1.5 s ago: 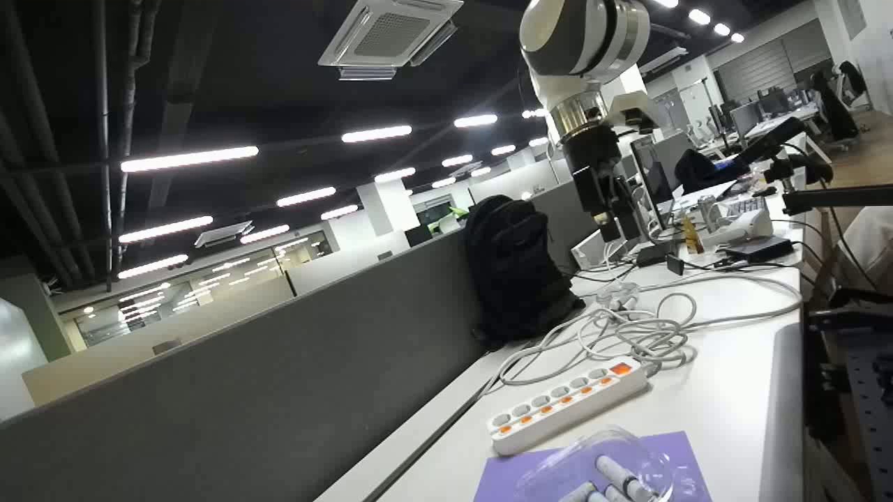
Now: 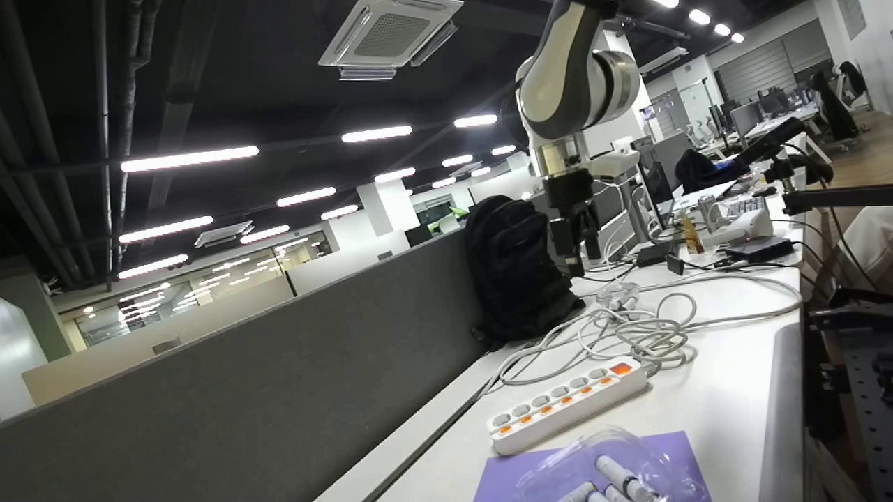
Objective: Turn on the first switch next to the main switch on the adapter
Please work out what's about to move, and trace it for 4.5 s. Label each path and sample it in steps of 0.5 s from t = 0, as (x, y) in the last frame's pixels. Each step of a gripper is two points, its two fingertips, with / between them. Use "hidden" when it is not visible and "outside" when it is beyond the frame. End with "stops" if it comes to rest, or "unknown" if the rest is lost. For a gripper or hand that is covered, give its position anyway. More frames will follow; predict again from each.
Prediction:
black robot gripper: (578, 276)/(596, 259) (593, 322)/(602, 310) (593, 344)/(599, 342) (595, 359)/(601, 357) (600, 365)/(606, 364) (602, 373)/(608, 372) (600, 378)/(605, 376) (598, 376)/(604, 375) (596, 376)/(602, 375) (589, 383)/(594, 382)

